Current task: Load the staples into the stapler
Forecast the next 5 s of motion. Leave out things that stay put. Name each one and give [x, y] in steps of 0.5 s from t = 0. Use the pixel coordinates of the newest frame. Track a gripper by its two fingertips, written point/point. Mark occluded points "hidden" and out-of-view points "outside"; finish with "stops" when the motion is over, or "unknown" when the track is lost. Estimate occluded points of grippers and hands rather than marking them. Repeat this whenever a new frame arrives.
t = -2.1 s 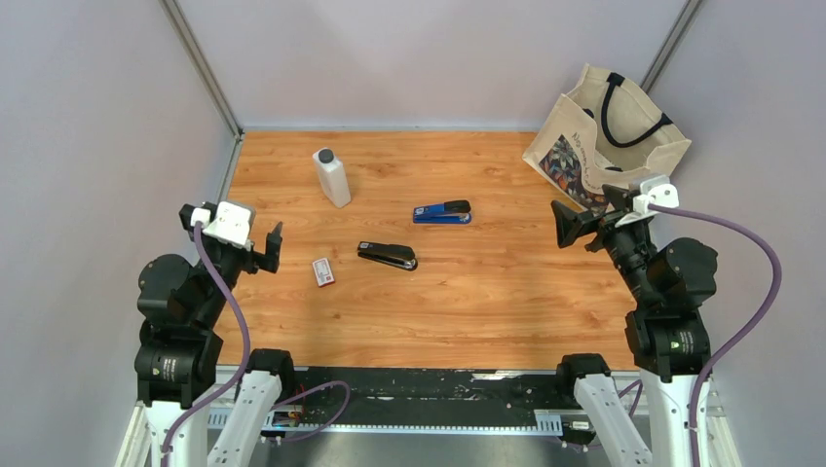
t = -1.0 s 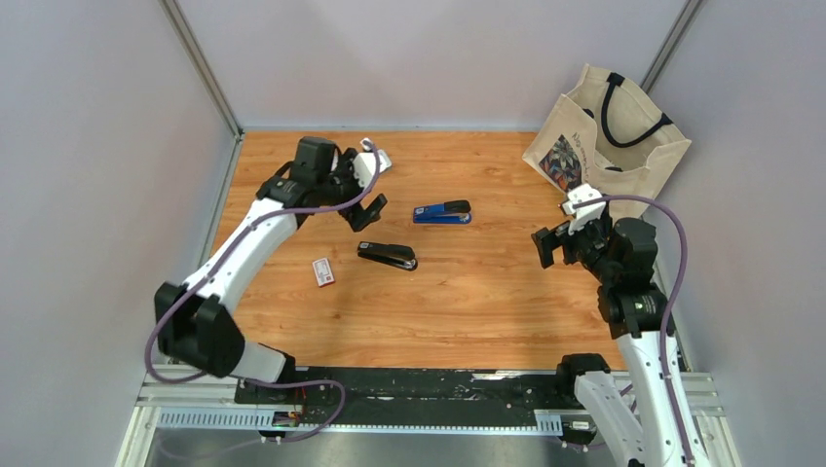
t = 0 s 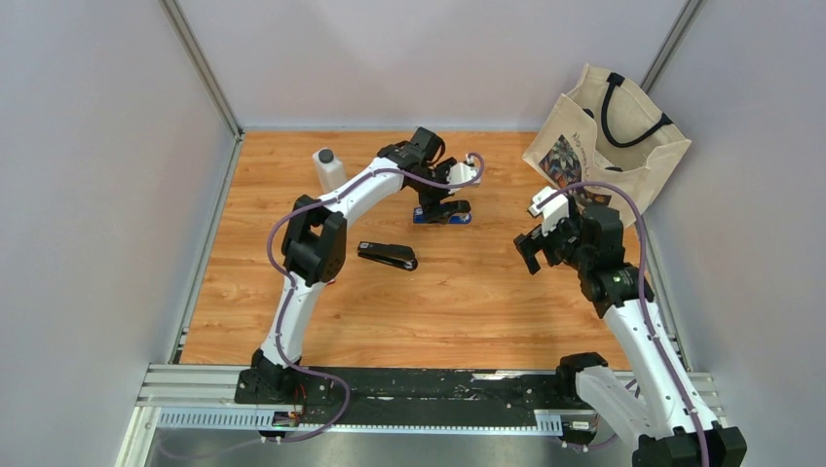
blue stapler: [443, 213] [443, 214] [443, 217] [444, 217] [439, 216] [415, 258] [421, 277] [422, 282] [425, 283] [427, 280] [428, 277]
robot's left gripper: [446, 195]/[449, 223] [448, 206]/[449, 222] [447, 212]/[447, 222] [447, 216]/[448, 223] [442, 204]/[443, 212] [413, 250]/[414, 259] [419, 267]/[419, 277] [423, 274]/[423, 284] [427, 275]/[427, 284] stops
robot's right gripper: [517, 248]/[548, 222] [512, 251]/[541, 224] [514, 251]/[543, 223] [514, 250]/[543, 223] [506, 260]/[533, 229] [481, 270]/[495, 232] [456, 280]/[460, 245] [448, 288]/[450, 255] [442, 288]/[443, 258] [441, 286]/[441, 264] [440, 281]/[440, 272]

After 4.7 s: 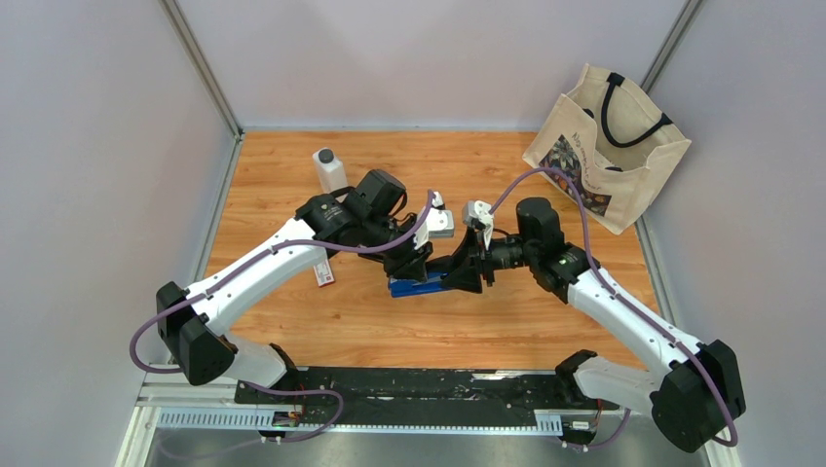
blue stapler: [427, 279] [429, 277] [431, 277] [439, 279] [444, 282] [447, 285] [450, 288] stops
robot's left gripper: [427, 271]/[428, 280] [429, 267]/[430, 277] [432, 268]/[433, 277] [436, 269]/[437, 278] [448, 266]/[450, 278] [455, 265]/[457, 277] [460, 268]/[460, 280] [462, 278]/[460, 293] [461, 283]/[460, 294] [453, 285]/[453, 295] [452, 285]/[452, 295]
robot's right gripper: [440, 283]/[440, 269] [442, 279]/[442, 270] [444, 279]/[444, 270] [448, 280]/[447, 272] [451, 275]/[451, 271] [454, 276]/[454, 273] [456, 280]/[456, 276] [458, 282]/[458, 279] stops

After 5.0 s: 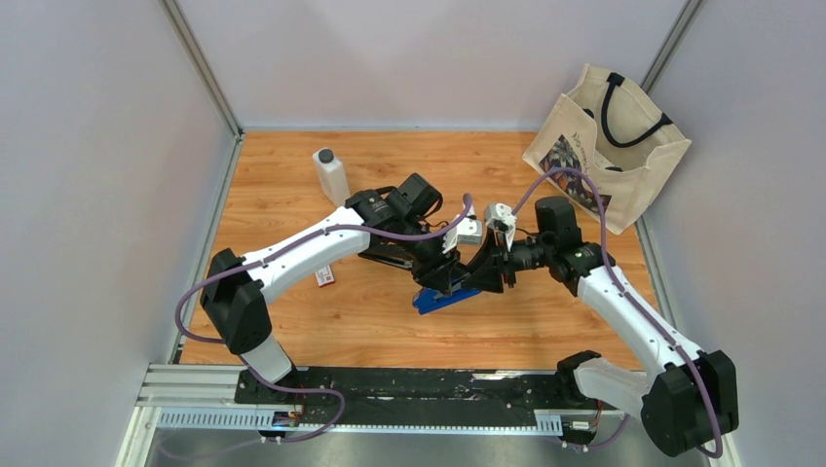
blue stapler: [447, 292] [447, 288] [430, 263] [425, 248] [427, 244] [451, 228] [473, 221] [454, 200] [460, 224] [465, 242] [466, 245]
robot's left gripper: [452, 285]/[452, 295] [447, 276]/[448, 286] [423, 232]/[426, 242] [408, 200]/[413, 208] [397, 200]/[403, 207] [424, 178]/[428, 183] [448, 170]/[450, 175] [454, 152]/[455, 157] [465, 184]/[466, 187] [471, 198]/[471, 201] [472, 201]/[472, 204]
robot's right gripper: [460, 285]/[459, 275] [460, 282]/[460, 279] [458, 271]/[458, 267] [459, 261]/[459, 257] [461, 259]/[461, 255] [484, 252]/[486, 249] [507, 249]/[510, 245] [507, 268]/[520, 249] [497, 232]/[509, 219] [474, 248]/[485, 233] [468, 255]/[476, 241]

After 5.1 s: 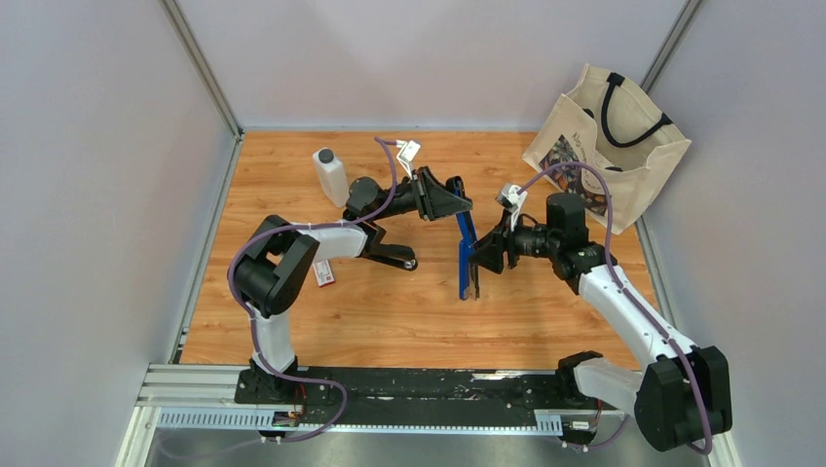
blue stapler: [466, 245] [465, 246] [466, 245] [469, 246] [473, 246] [483, 239] [486, 232] [479, 250] [480, 254] [475, 248] [474, 245]
robot's left gripper: [472, 201]/[472, 204] [472, 203]/[473, 206] [471, 202]/[472, 205] [471, 202]/[472, 206] [465, 195]/[466, 198] [422, 156]/[424, 160] [363, 162]/[382, 176] [330, 207]/[354, 227] [336, 211]/[359, 232] [340, 214]/[361, 235] [355, 215]/[369, 243]
robot's right gripper: [467, 257]/[475, 245] [464, 257]/[469, 250] [466, 255]/[469, 250] [468, 255]/[472, 251] [474, 257]/[477, 252] [485, 255]/[489, 251] [491, 238]/[496, 235] [477, 254]/[483, 251] [478, 256]/[484, 253] [474, 251]/[480, 248] [463, 244]/[483, 233]

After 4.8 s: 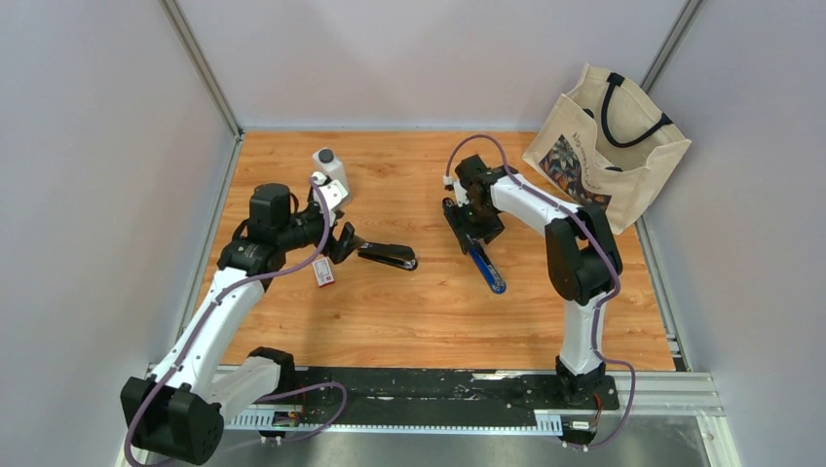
black stapler: [388, 255] [388, 255] [388, 255] [388, 255] [390, 256] [398, 257] [418, 263] [432, 271] stops
robot's left gripper: [345, 215]/[364, 240] [387, 225]/[390, 256] [401, 240]/[399, 265] [402, 246]/[400, 264] [402, 247]/[400, 261] [404, 248]/[403, 259] [417, 247]/[418, 258] [428, 260]/[429, 270] stops
robot's right gripper: [465, 251]/[485, 242] [477, 242]/[497, 227] [488, 246]/[507, 231] [487, 246]/[504, 232] [486, 246]/[503, 232] [486, 248]/[502, 233] [474, 262]/[483, 240] [449, 271]/[451, 249] [442, 276]/[442, 254] [448, 274]/[448, 253] [445, 274]/[445, 260]

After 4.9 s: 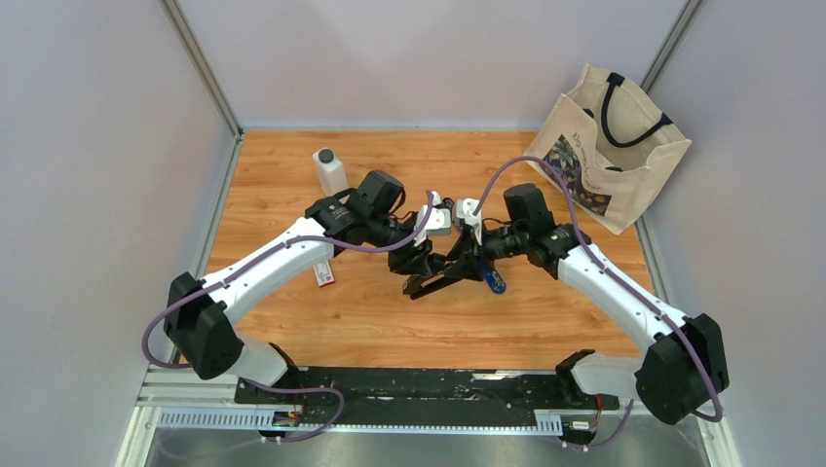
black stapler: [431, 279] [433, 271] [433, 260] [430, 238] [428, 220] [434, 218] [439, 229] [438, 241] [433, 244] [429, 244] [426, 244]
robot's left gripper: [432, 264]/[432, 275] [431, 251]/[432, 262] [426, 238]/[428, 248] [396, 196]/[400, 204] [380, 188]/[383, 192] [382, 206]/[382, 206] [385, 211]/[386, 212] [382, 204]/[384, 207] [381, 205]/[384, 208] [399, 205]/[401, 207] [405, 213]/[408, 214]
robot's right gripper: [445, 273]/[446, 260] [442, 274]/[442, 268] [446, 267]/[446, 262] [460, 243]/[460, 238] [468, 231]/[469, 227] [472, 231]/[474, 228] [474, 246]/[476, 243] [464, 254]/[468, 251] [454, 259]/[457, 256] [453, 258]/[456, 255] [445, 263]/[449, 260]

